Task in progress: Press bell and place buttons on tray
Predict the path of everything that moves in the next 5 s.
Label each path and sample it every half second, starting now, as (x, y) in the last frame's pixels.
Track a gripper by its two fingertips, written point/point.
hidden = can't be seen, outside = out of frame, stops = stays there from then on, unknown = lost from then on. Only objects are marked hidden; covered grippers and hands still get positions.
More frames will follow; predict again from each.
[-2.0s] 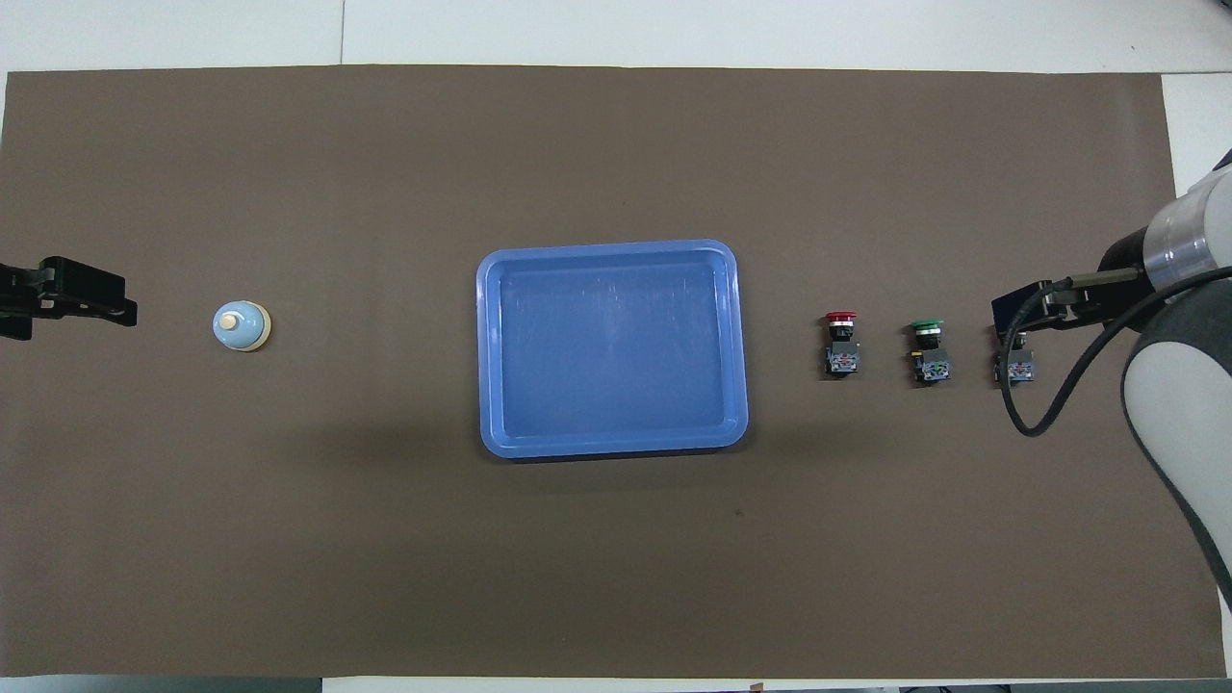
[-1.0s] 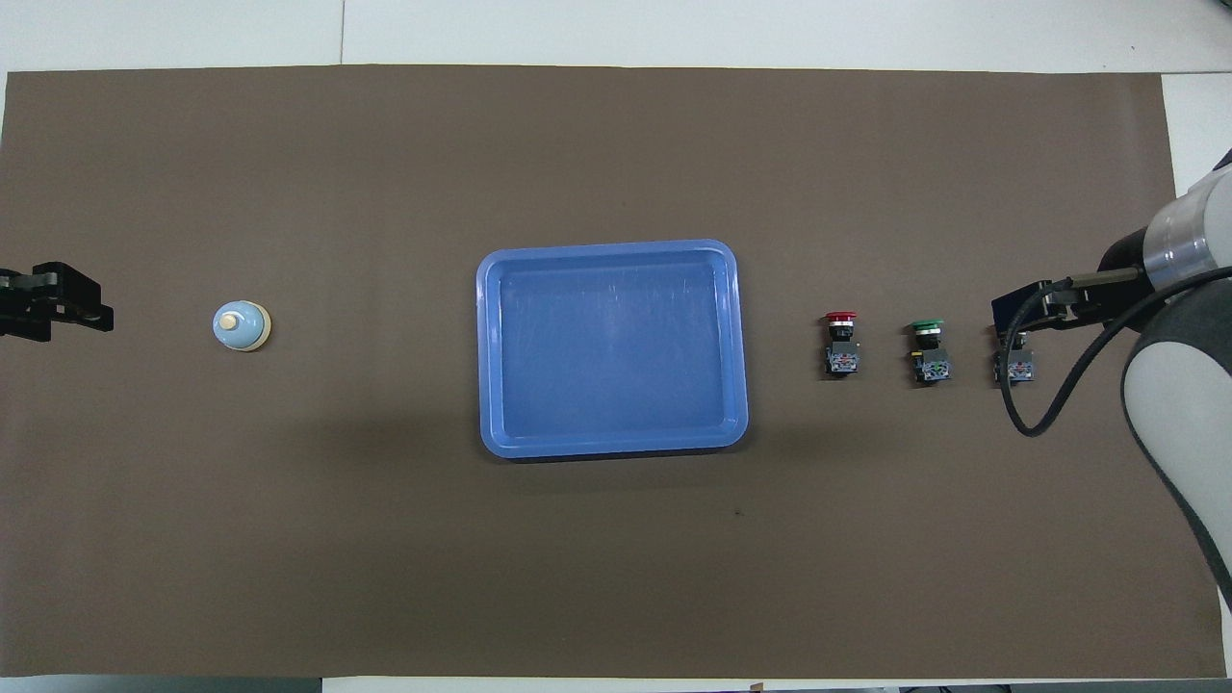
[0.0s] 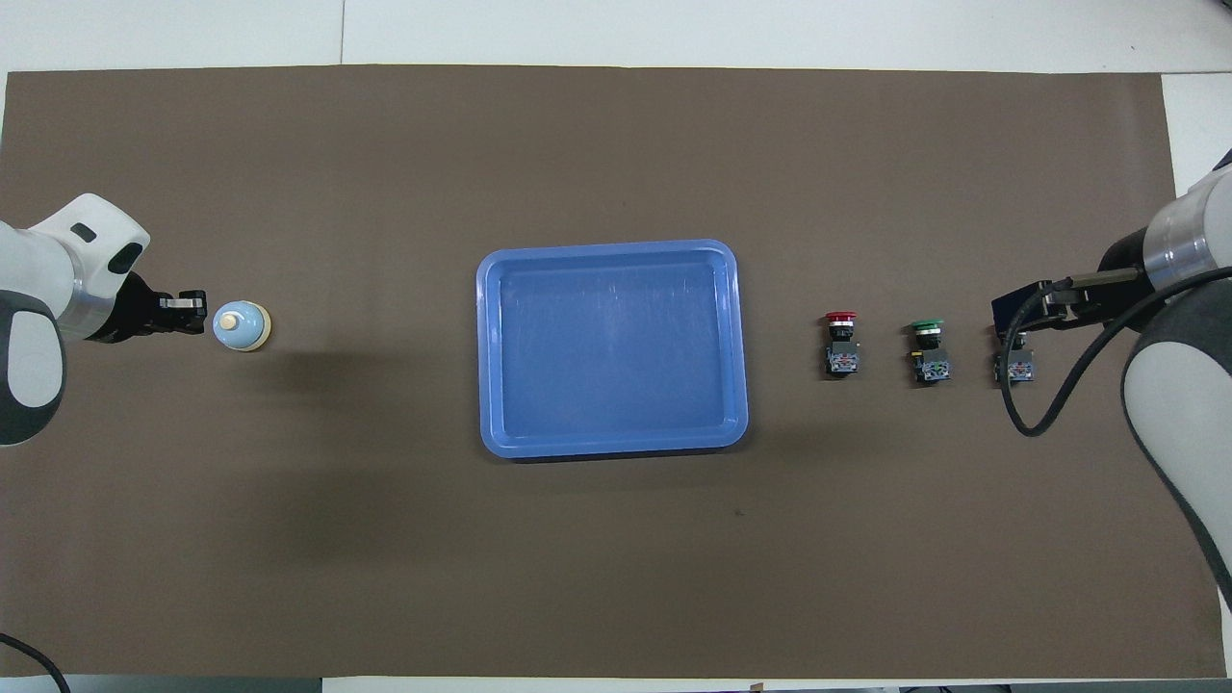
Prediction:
robot's left gripper: (190, 321)/(190, 321) (200, 317)/(199, 317) (214, 319)/(213, 319) (212, 322)/(211, 322) (183, 294)/(146, 301) (153, 298)/(65, 312) (148, 324)/(53, 335) (160, 341)/(64, 350) (134, 354)/(35, 364) stops
robot's right gripper: (1104, 315)/(1005, 324) (1104, 315)/(1005, 324) (1104, 315)/(1005, 324) (1104, 315)/(1005, 324) (1104, 315)/(1005, 324) (1105, 315)/(1005, 324) (1150, 313)/(1051, 317) (1126, 302)/(1044, 304) (1084, 313)/(1009, 317) (1061, 334)/(992, 340) (1064, 346)/(998, 356)

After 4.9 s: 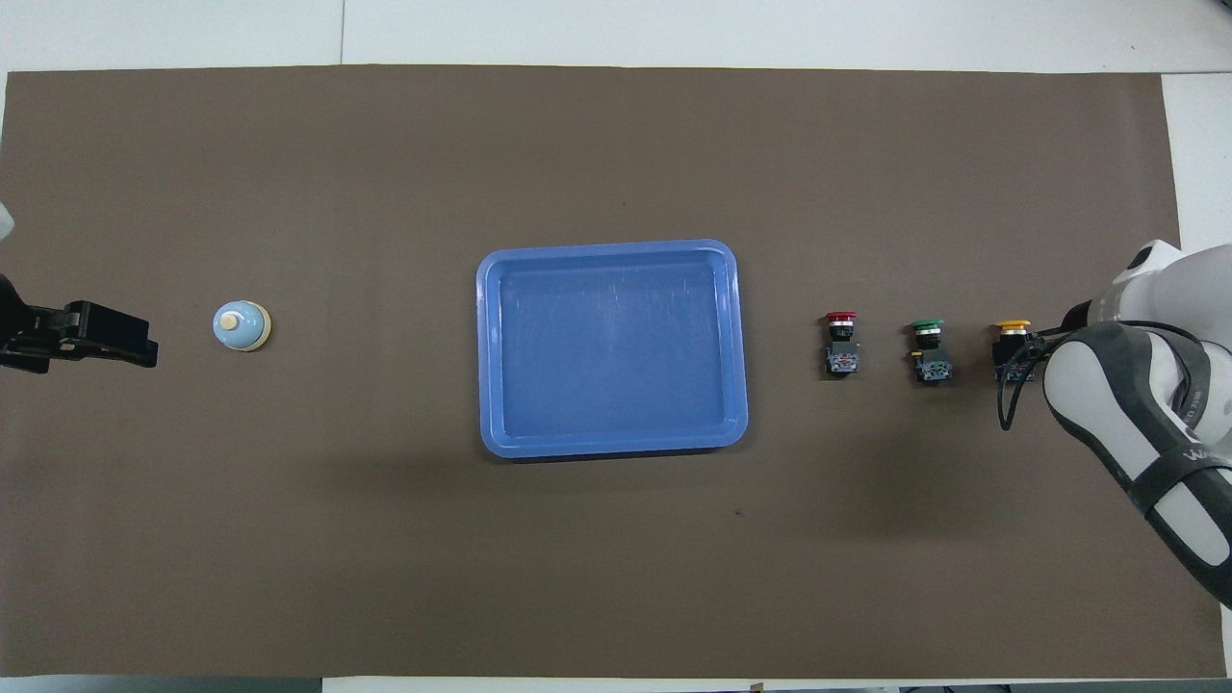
yellow-capped push button: (1013, 352) (1014, 351) (995, 325) (837, 285) hidden hidden hidden (691, 368) stops
robot's right gripper: (1065, 346)/(999, 355) (1040, 356)/(998, 362) (1020, 323)/(991, 328) (839, 299)/(808, 301) (693, 376)/(663, 376) (704, 374)/(675, 373) (726, 367)/(668, 365) (871, 279)/(794, 283) (957, 295)/(884, 300) (977, 316)/(905, 322) (973, 331)/(903, 336)

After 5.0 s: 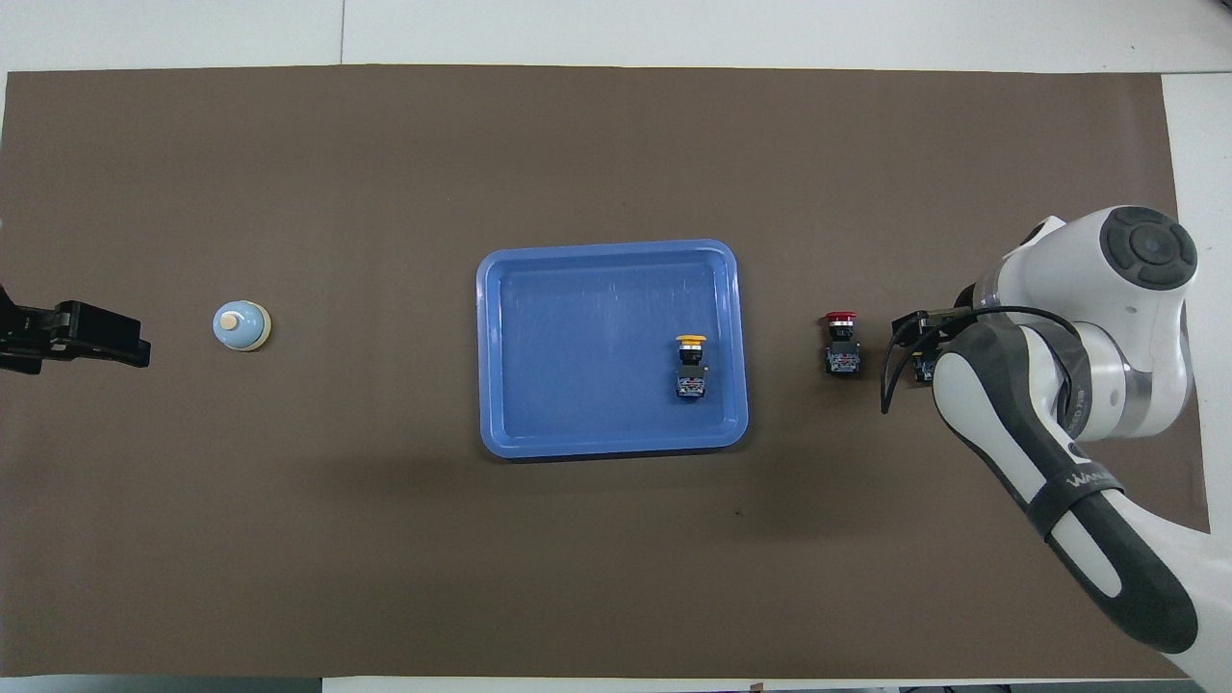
green-capped push button: (930, 352) (930, 352) (929, 351) (870, 341) (738, 319) hidden hidden hidden hidden (631, 372) (631, 372)
robot's right gripper: (973, 331)/(903, 336) (963, 339)/(895, 345) (949, 352)/(899, 357) (933, 337)/(903, 341) (771, 317)/(737, 322) (630, 361)/(598, 363) (645, 358)/(615, 361) (648, 371)/(618, 375) (669, 364)/(611, 369) (812, 309)/(738, 315) (868, 325)/(800, 327)

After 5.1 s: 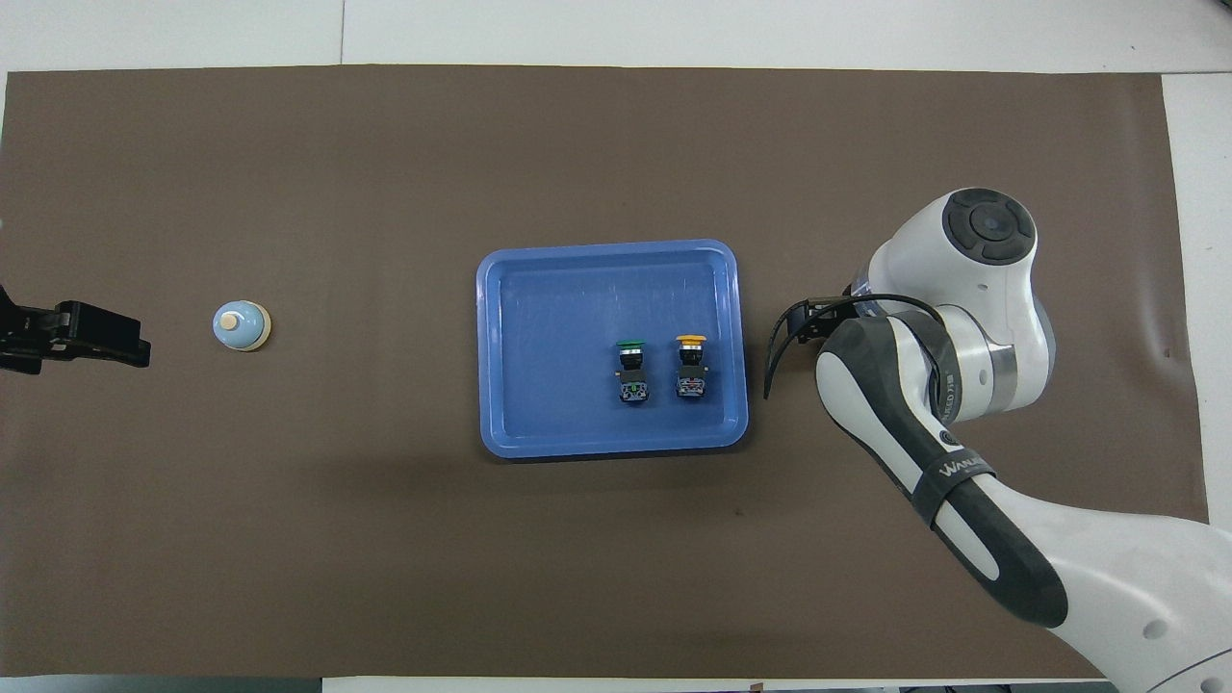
red-capped push button: hidden (841, 344) (816, 333) (768, 312) hidden hidden hidden hidden (568, 373) stops
robot's right gripper: (870, 333)/(803, 334) (868, 347)/(810, 347) (846, 335)/(816, 337) (742, 326)/(709, 331) (605, 352)/(572, 355) (576, 372)/(545, 374) (582, 377)/(552, 378) (598, 375)/(538, 378) (705, 309)/(624, 319) (915, 282)/(822, 302) (1031, 301)/(937, 319)

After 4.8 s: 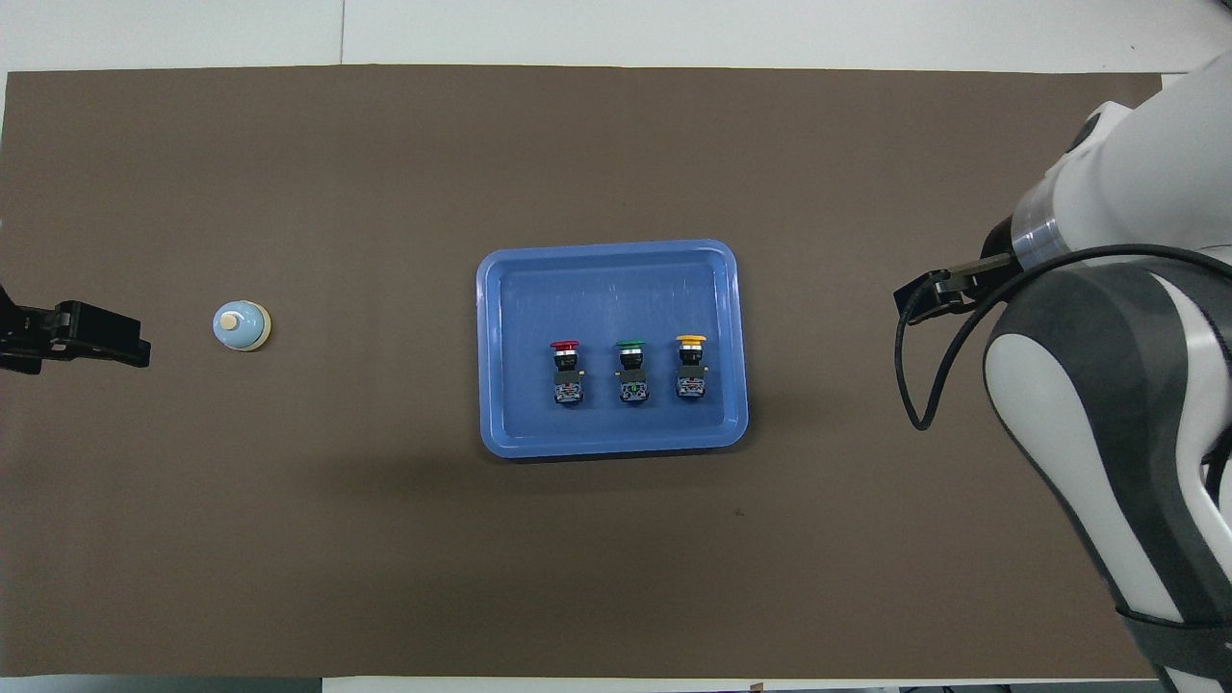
robot's right gripper: (1006, 292)/(913, 311) (1069, 301)/(974, 313) (1130, 321)/(1029, 326) (1136, 329)/(1035, 333) stops

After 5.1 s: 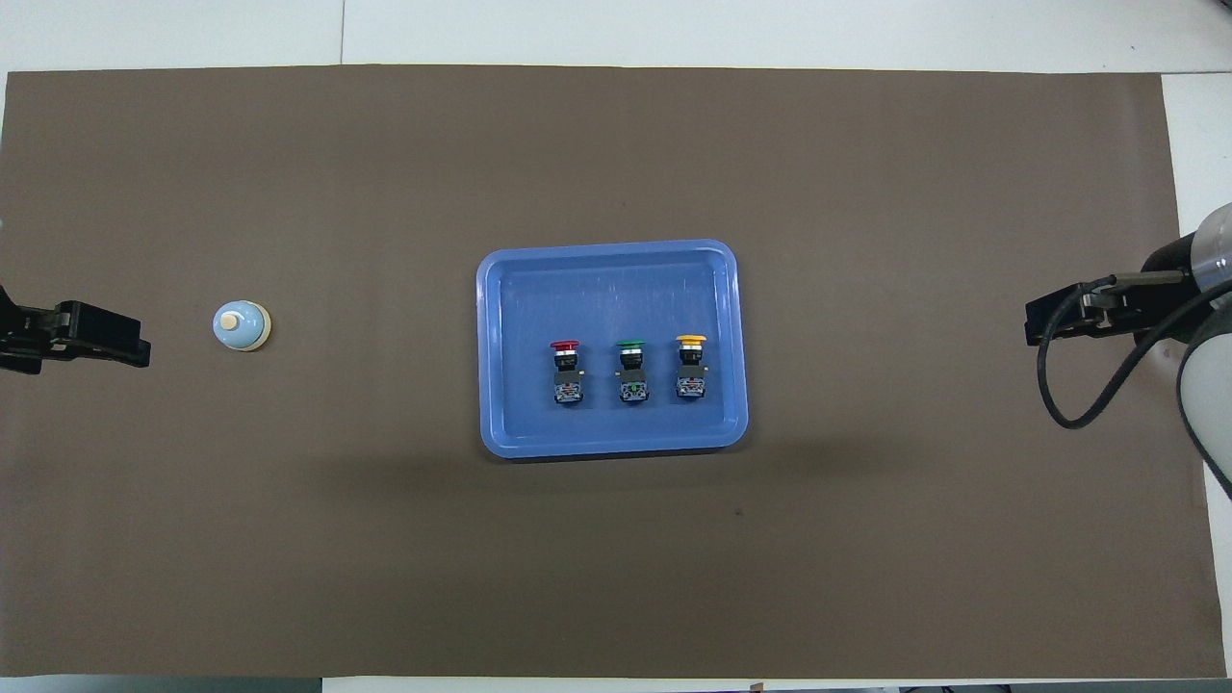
robot's left gripper: (132, 352)/(29, 361) (133, 352)/(30, 363) (101, 342)/(82, 347) (167, 336)/(167, 336) (179, 333)/(178, 333) (199, 313)/(199, 313) (214, 320)/(213, 320) (221, 321)/(221, 321) (194, 301)/(172, 306) (170, 304)/(87, 322) (162, 356)/(73, 374)

